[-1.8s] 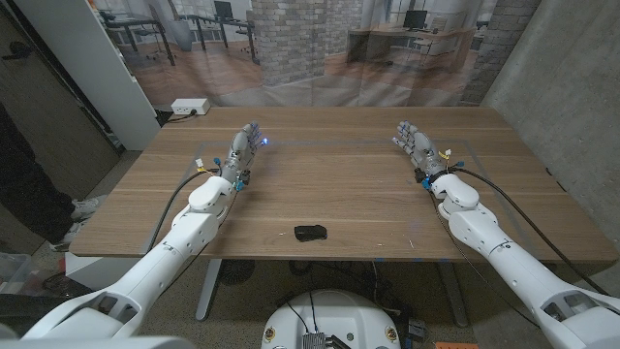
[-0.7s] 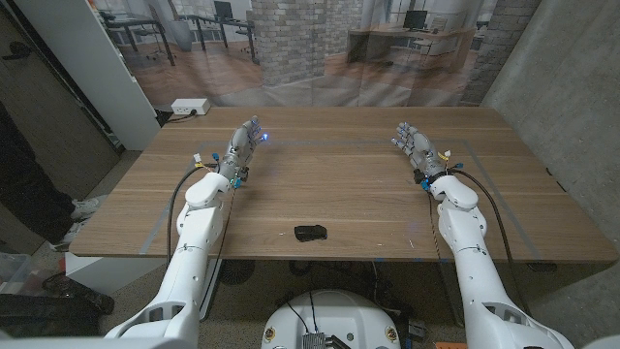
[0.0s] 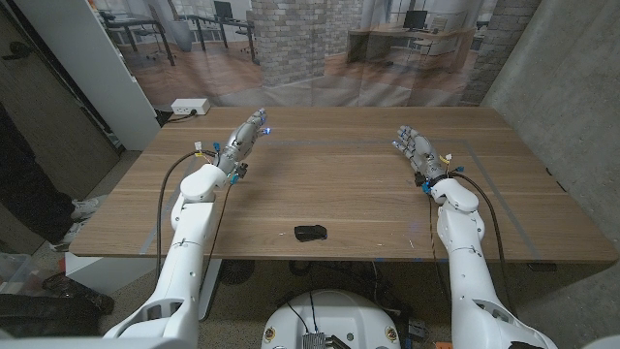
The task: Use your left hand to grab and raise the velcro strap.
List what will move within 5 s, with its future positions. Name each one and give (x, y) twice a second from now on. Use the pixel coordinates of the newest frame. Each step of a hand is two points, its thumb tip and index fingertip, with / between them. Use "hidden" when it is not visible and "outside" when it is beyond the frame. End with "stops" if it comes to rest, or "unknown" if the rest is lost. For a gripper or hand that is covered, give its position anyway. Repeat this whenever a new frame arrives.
left robot hand: (269, 130)/(263, 110) (275, 124)/(271, 103) (283, 119)/(281, 99) (294, 117)/(292, 98) (305, 117)/(304, 98) (316, 121)/(315, 101) (326, 125)/(324, 103) (334, 131)/(331, 107) (340, 138)/(338, 112) (344, 146)/(342, 119) (347, 155)/(346, 127)
right robot hand: (393, 143)/(399, 132) (394, 143)/(400, 132) (395, 143)/(402, 132) (396, 143)/(403, 131) (398, 142)/(405, 130) (399, 142)/(406, 131) (401, 142)/(407, 132) (402, 143)/(409, 132) stops

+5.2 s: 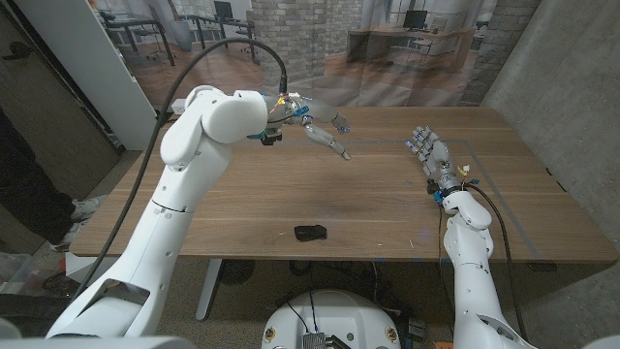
left robot hand: (349, 159)/(348, 130) (348, 163)/(347, 134) (347, 168)/(347, 139) (345, 174)/(345, 144) (344, 179)/(344, 147) (342, 184)/(342, 153) (338, 191)/(338, 162) (335, 199)/(334, 171) (331, 207)/(329, 181) (327, 213)/(325, 189) (323, 218)/(320, 195)

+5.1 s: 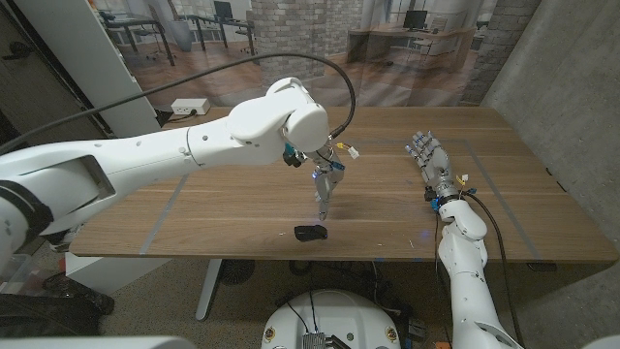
left robot hand: (323, 219)/(319, 197) (318, 222)/(315, 201) (315, 226)/(312, 206) (312, 230)/(309, 210) (310, 233)/(307, 214) (307, 237)/(305, 217) (305, 238)/(304, 219) (303, 239)/(303, 221) stops

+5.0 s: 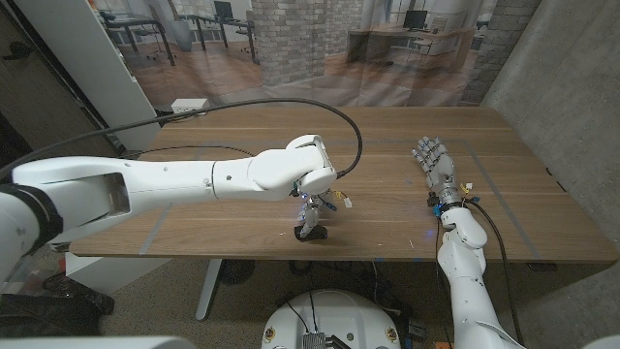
black velcro strap: (311, 233) (310, 229) (307, 225) (312, 217) (317, 208) (323, 200) (329, 191) (334, 182) (338, 171) (337, 160) (333, 149)
left robot hand: (301, 237)/(305, 225) (300, 232)/(304, 222) (298, 224)/(304, 218) (304, 216)/(310, 211) (310, 207)/(316, 202) (316, 200)/(322, 194) (323, 192)/(329, 185) (329, 183)/(334, 176) (331, 172)/(338, 165) (330, 162)/(337, 153) (326, 151)/(334, 142)

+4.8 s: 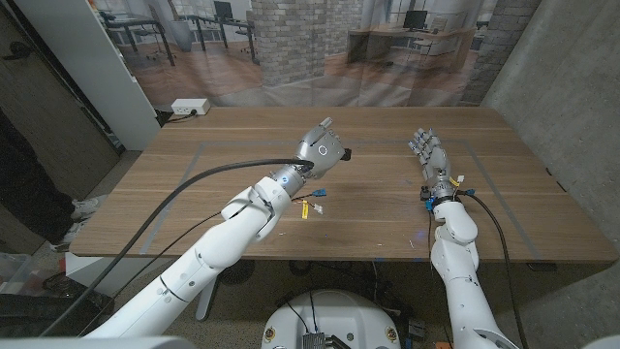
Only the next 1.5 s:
black velcro strap: (335, 153) (330, 142) (325, 125) (325, 111)
left robot hand: (328, 155)/(336, 146) (324, 144)/(331, 135) (319, 129)/(323, 118) (317, 116)/(319, 106)

